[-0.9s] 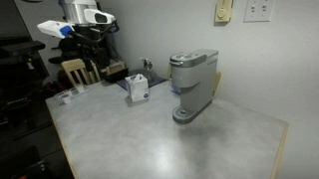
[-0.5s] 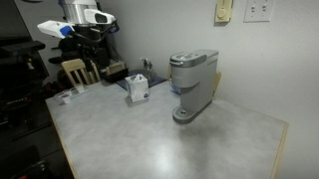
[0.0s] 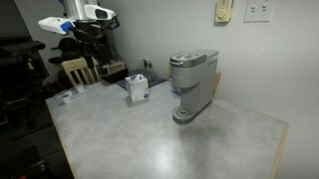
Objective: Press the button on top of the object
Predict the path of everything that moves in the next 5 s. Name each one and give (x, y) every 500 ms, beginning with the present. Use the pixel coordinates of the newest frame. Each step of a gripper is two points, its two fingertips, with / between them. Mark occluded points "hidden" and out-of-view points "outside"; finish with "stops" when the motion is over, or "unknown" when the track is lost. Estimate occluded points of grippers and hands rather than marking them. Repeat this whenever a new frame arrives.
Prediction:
gripper: (105, 74)/(92, 68) (112, 47)/(99, 44) (112, 32)/(99, 31) (114, 32)/(100, 31) (135, 29)/(121, 33) (159, 28)/(146, 34) (164, 27)/(152, 33) (166, 27)/(154, 34) (183, 31)/(177, 35) (185, 39)/(185, 39) (184, 45)/(184, 45)

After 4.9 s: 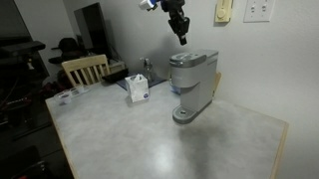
gripper: (184, 44)/(184, 44) (183, 48)/(183, 48) (179, 50)/(179, 50) (180, 56)/(180, 56) (180, 58)/(180, 58) (179, 59)/(179, 58) (179, 58)/(179, 58) (180, 57)/(180, 57) (179, 48)/(179, 48) (171, 44)/(168, 43) (161, 40)/(153, 39)

